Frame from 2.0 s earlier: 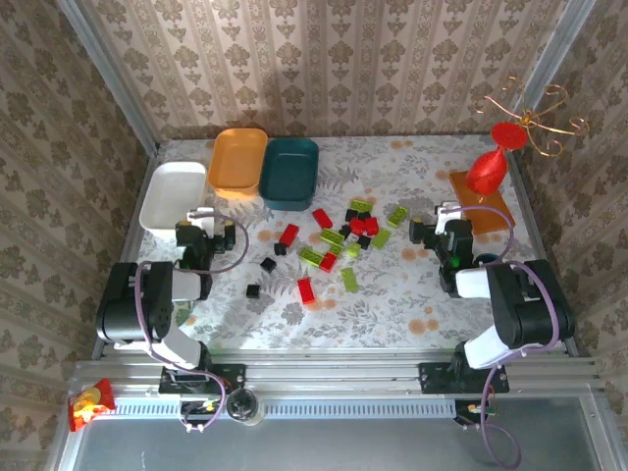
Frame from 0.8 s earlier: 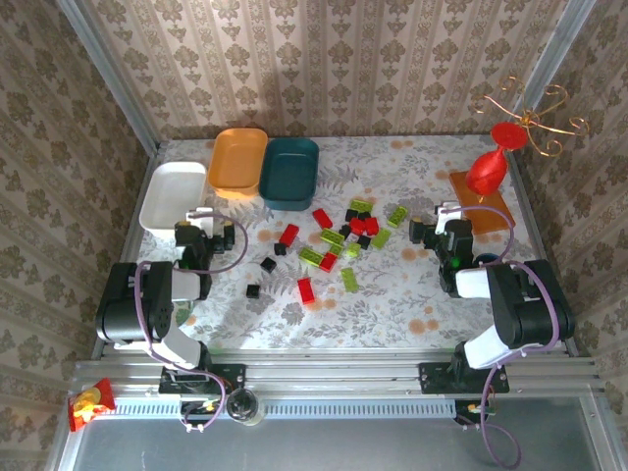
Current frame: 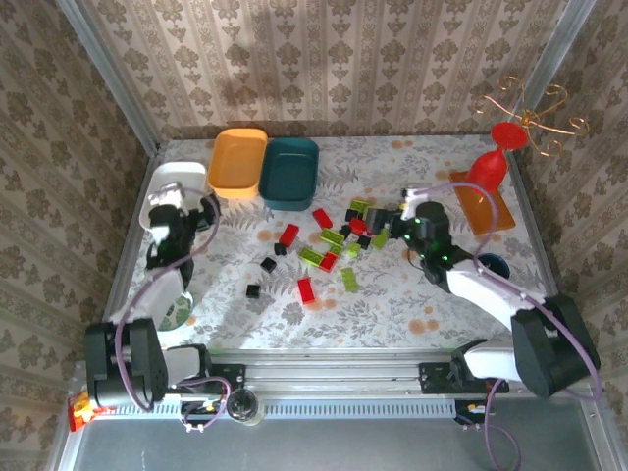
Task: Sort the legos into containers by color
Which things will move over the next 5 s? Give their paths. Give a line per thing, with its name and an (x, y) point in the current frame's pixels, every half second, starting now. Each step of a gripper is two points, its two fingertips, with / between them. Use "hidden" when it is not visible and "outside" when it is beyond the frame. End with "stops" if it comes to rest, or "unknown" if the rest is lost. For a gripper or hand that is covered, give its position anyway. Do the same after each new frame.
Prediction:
white container: (174, 199) (174, 199) (175, 199) (174, 200) (180, 199) (197, 193) (220, 186) stops
orange container: (237, 163) (237, 163) (237, 166) (232, 179) (237, 182) (252, 179) (276, 174) stops
dark teal container: (289, 174) (289, 174) (289, 174) (289, 175) (295, 174) (309, 173) (333, 171) stops
small black lego: (268, 265) (268, 265) (268, 265) (268, 265) (268, 265) (268, 265) (268, 265) (268, 265) (268, 265) (261, 243) (240, 192)
robot's left gripper: (175, 205)/(208, 196) (184, 200)/(211, 188) (191, 187)/(220, 177) (186, 212)/(218, 206) (198, 194)/(224, 187) (225, 185)/(248, 180) (250, 165)/(275, 163) (240, 215)/(269, 217) (256, 262)/(278, 266) (262, 262)/(271, 264) (226, 198)/(236, 197)
robot's right gripper: (372, 207)/(404, 206) (342, 218)/(372, 213) (342, 221)/(371, 216) (340, 224)/(370, 219) (340, 224)/(370, 219) (340, 225)/(370, 220) (343, 229)/(373, 224) (337, 244)/(364, 234) (325, 255)/(346, 240) stops

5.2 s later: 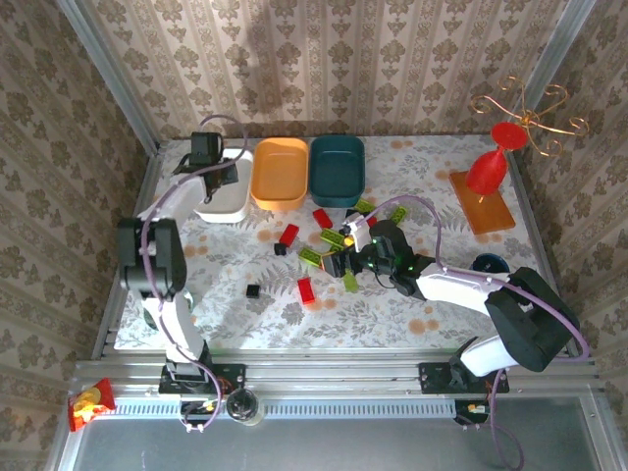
small black lego: (280, 249) (280, 249) (280, 249) hidden hidden (254, 219) (228, 182) hidden (219, 181) stops
robot's left gripper: (220, 172)/(229, 170) (214, 171)/(235, 166) (249, 227)/(276, 229) (267, 247)/(291, 250) (277, 245)/(288, 246) (246, 223)/(257, 222) (213, 174)/(223, 171) (207, 173)/(227, 167) (231, 229)/(257, 226) (240, 288)/(264, 287) (246, 291)/(258, 291)
robot's right gripper: (323, 257)/(345, 242) (326, 252)/(349, 238) (331, 250)/(356, 236) (332, 249)/(357, 235) (328, 253)/(352, 238) stops

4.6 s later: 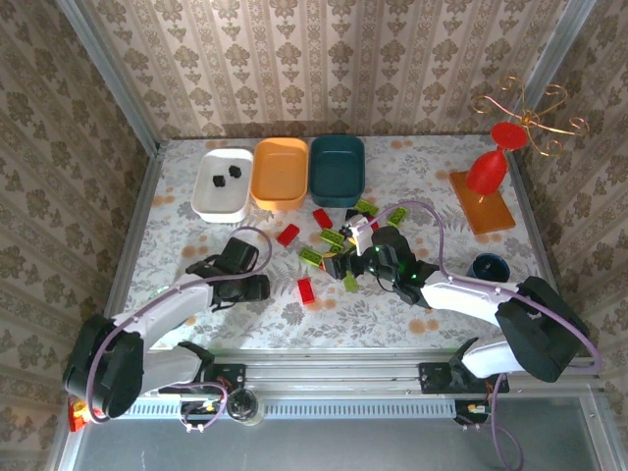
small black lego: hidden hidden (232, 203) (234, 178) (237, 174) (241, 176) (242, 177) hidden hidden hidden (242, 177)
long red lego: (289, 235) (289, 235) (289, 235) (289, 235) hidden hidden hidden (269, 188) (274, 178) (281, 170) (281, 170)
robot's left gripper: (241, 290)/(263, 289) (246, 291)/(257, 291) (226, 222)/(236, 218) (221, 181)/(231, 177) (220, 187)/(244, 181) (272, 225)/(295, 234) (282, 233)/(295, 239) (277, 228)/(285, 231) (270, 159)/(278, 159) (261, 166)/(282, 166) (258, 228)/(279, 224)
robot's right gripper: (325, 256)/(349, 239) (325, 257)/(348, 240) (311, 261)/(332, 241) (287, 224)/(316, 207) (328, 243)/(360, 229) (330, 252)/(357, 232) (330, 258)/(356, 238) (332, 258)/(357, 238) (334, 258)/(360, 239) (337, 246)/(364, 233) (315, 224)/(336, 216)

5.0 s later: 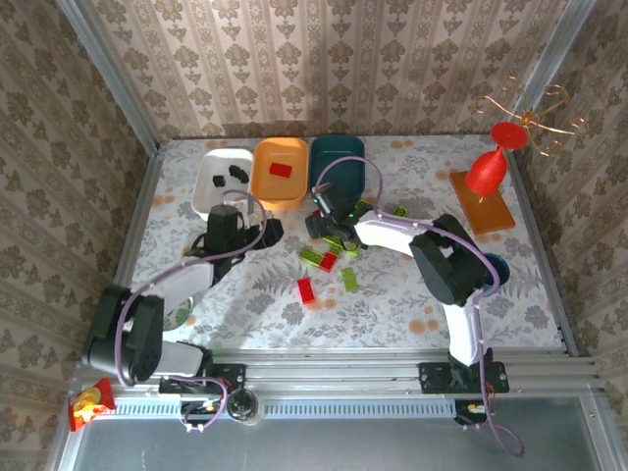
long red lego: (322, 219) hidden (293, 203) (278, 176) (276, 185) (277, 189) stops
robot's left gripper: (258, 228)/(279, 224) (242, 230)/(266, 227) (230, 234)/(256, 230) (231, 233)/(257, 230) (235, 234)/(261, 232) (252, 238)/(279, 240) (275, 264)/(301, 273) (290, 275)/(318, 287) (293, 283)/(317, 292) (287, 279)/(297, 281) (264, 197)/(274, 197)
robot's right gripper: (315, 224)/(336, 216) (314, 220)/(326, 215) (299, 220)/(307, 216) (273, 168)/(281, 165) (270, 173)/(287, 168) (308, 180)/(334, 166) (370, 234)/(404, 219) (371, 241)/(405, 228) (370, 243)/(404, 231) stops

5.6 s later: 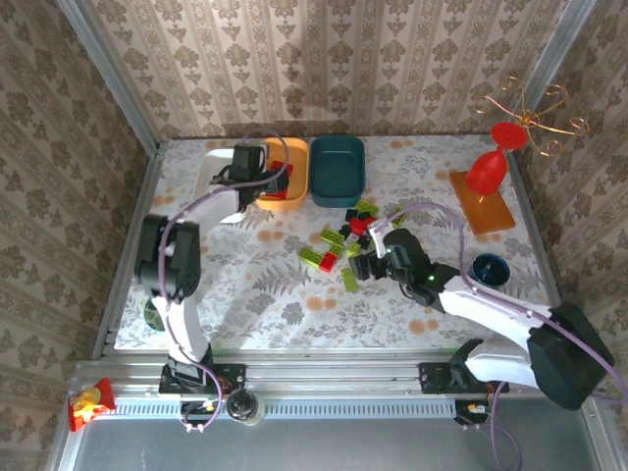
long lime green lego: (311, 256) (311, 257) (310, 260) (310, 266) (311, 271) hidden hidden (322, 196) (327, 179) (329, 174) (329, 174)
small lime green lego: (335, 250) hidden hidden hidden hidden hidden hidden (347, 251) stops
robot's left gripper: (259, 178)/(282, 176) (234, 228)/(260, 227) (225, 236)/(252, 234) (226, 237)/(253, 235) (229, 237)/(255, 236) (231, 236)/(257, 236) (231, 237)/(257, 236) (240, 237)/(267, 238) (278, 241)/(303, 250) (292, 227)/(317, 235) (306, 232)/(329, 242)
robot's right gripper: (355, 256)/(383, 242) (304, 252)/(324, 235) (302, 255)/(314, 243) (302, 264)/(319, 250) (300, 272)/(321, 258) (315, 272)/(337, 257) (312, 265)/(323, 257) (310, 220)/(319, 216) (326, 158)/(339, 158) (346, 172)/(372, 170) (391, 208)/(419, 211)

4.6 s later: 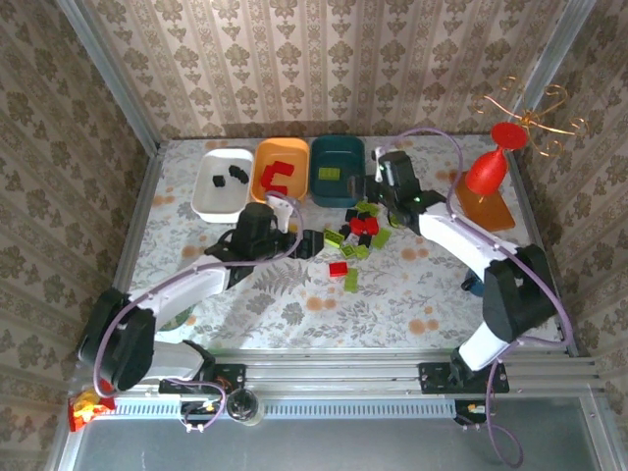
long lime green lego: (397, 216) (397, 216) (397, 216) (401, 218) (380, 196) (352, 173) (346, 175) stops
robot's left gripper: (297, 228)/(322, 236) (305, 234)/(329, 244) (305, 233)/(328, 243) (302, 232)/(326, 242) (276, 228)/(302, 233) (274, 226)/(300, 231) (277, 229)/(303, 234) (279, 233)/(304, 238) (265, 229)/(290, 230) stops
robot's right gripper: (357, 182)/(386, 179) (390, 207)/(417, 211) (394, 211)/(411, 215) (397, 215)/(408, 218) (372, 188)/(381, 190) (345, 156)/(358, 158) (353, 178)/(375, 179) (335, 226)/(354, 222) (327, 243)/(343, 237) (330, 239)/(345, 232) (328, 243)/(351, 233)

